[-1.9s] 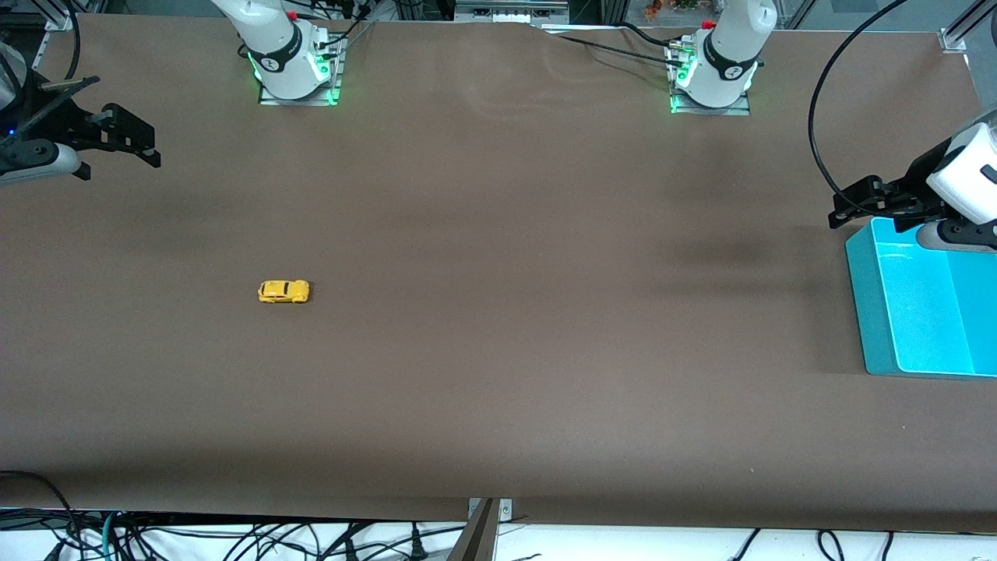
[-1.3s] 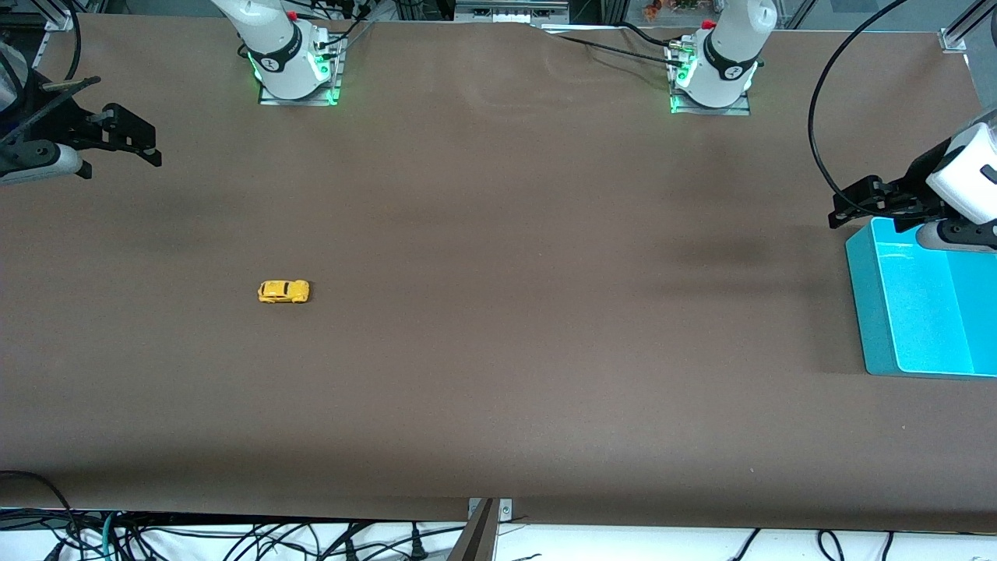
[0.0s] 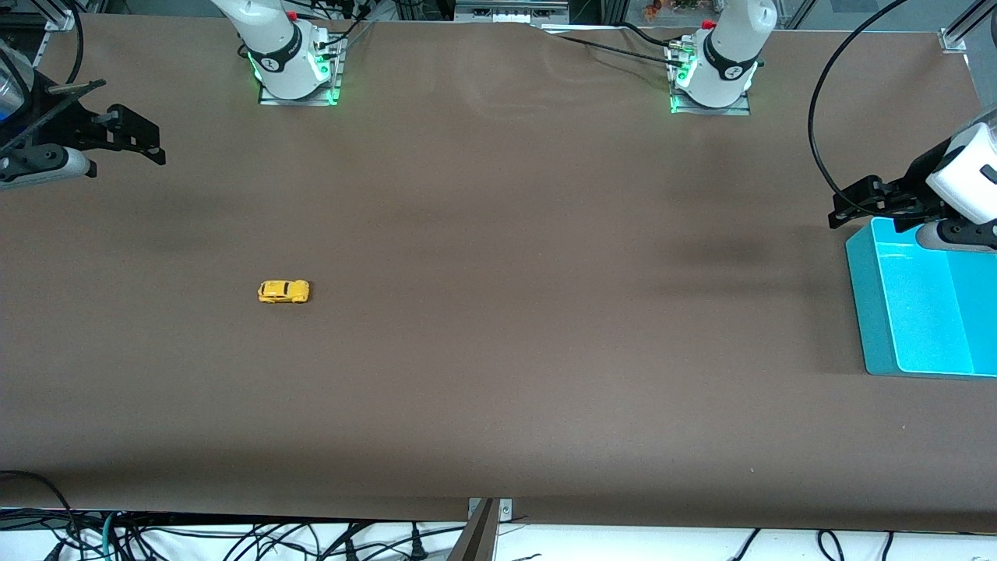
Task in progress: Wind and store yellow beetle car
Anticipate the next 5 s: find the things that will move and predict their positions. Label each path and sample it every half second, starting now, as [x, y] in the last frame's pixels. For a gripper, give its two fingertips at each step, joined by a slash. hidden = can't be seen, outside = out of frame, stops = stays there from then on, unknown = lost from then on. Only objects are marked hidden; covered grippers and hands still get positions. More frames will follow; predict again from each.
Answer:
robot's right gripper: [98, 170]/[160, 159] [99, 171]/[161, 160] [121, 187]/[180, 172] [185, 262]/[228, 229] [218, 308]/[245, 268] [250, 312]/[269, 273] [265, 313]/[281, 276] [269, 309]/[284, 274] [272, 305]/[282, 281] stops

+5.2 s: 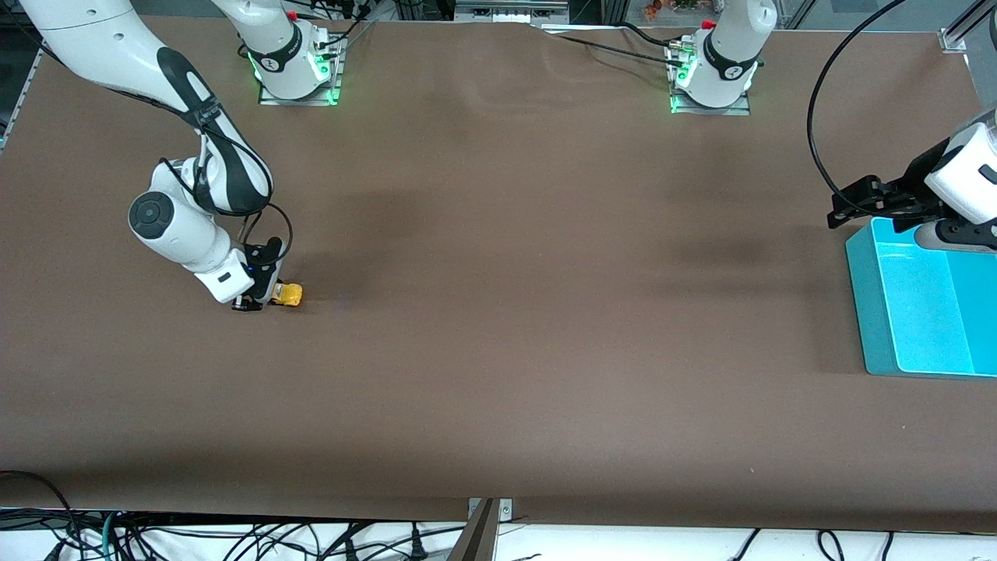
yellow beetle toy car: [277, 293] [260, 291] [244, 290] [229, 289] [214, 288] [289, 290] [375, 291] [493, 294] [575, 296] [600, 296] [603, 296]
robot's left gripper: [832, 221]/[892, 226] [832, 221]/[892, 226] [832, 221]/[892, 226] [833, 221]/[893, 226] [835, 222]/[896, 226] [835, 222]/[896, 226] [835, 222]/[896, 226] [835, 222]/[896, 226] [836, 222]/[897, 226] [834, 227]/[893, 230] [738, 245]/[790, 268]
robot's right gripper: [269, 302]/[275, 284] [251, 301]/[257, 283] [234, 300]/[239, 282] [214, 299]/[219, 281] [204, 297]/[209, 279] [205, 304]/[215, 269] [186, 304]/[200, 262] [123, 242]/[158, 195] [83, 184]/[145, 149] [98, 167]/[163, 159] [103, 175]/[164, 170]

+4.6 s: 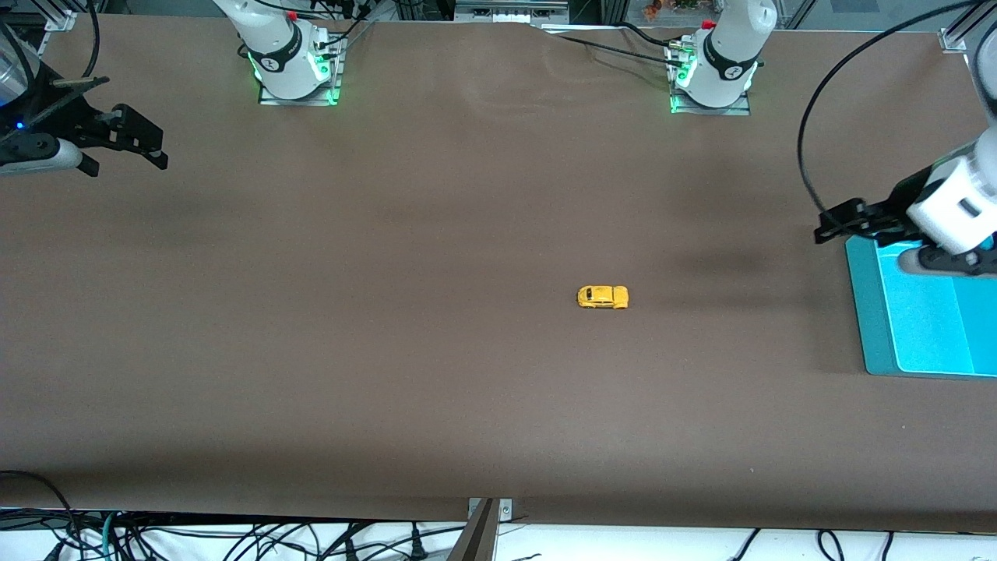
yellow beetle toy car: [603, 296] [603, 296] [603, 296] [603, 296] [603, 296] [603, 296] [602, 295] [601, 293] [692, 292] [798, 291] [884, 290]
robot's left gripper: [817, 237]/[873, 241] [710, 249]/[756, 282] [634, 274]/[650, 321] [595, 274]/[601, 316] [599, 267]/[600, 306] [600, 267]/[603, 304] [598, 272]/[600, 304] [597, 282]/[599, 300] [637, 281]/[640, 300] [783, 289]/[788, 311] [905, 274]/[910, 296]
robot's right gripper: [99, 171]/[162, 164] [104, 175]/[165, 171] [111, 179]/[169, 175] stops

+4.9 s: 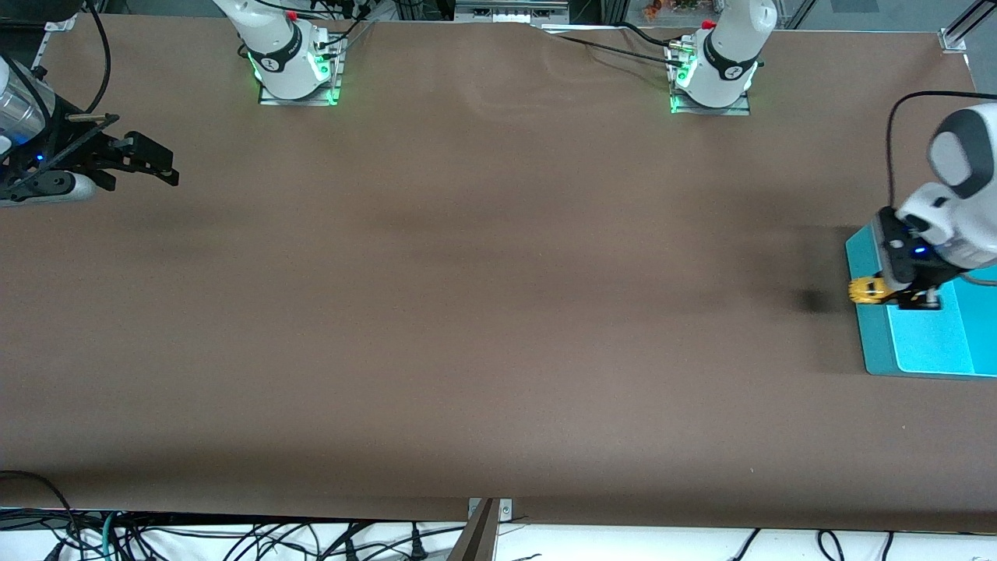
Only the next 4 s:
yellow beetle toy car: [877, 290] [902, 291] [927, 293] [915, 303] [909, 308] stops
robot's left gripper: [880, 280]/[886, 302] [930, 274]/[935, 296] [933, 283]/[937, 303] [909, 296]/[914, 315] [900, 299]/[906, 321] [928, 288]/[945, 331] [890, 274]/[930, 312] [835, 252]/[891, 269] [849, 204]/[909, 205]

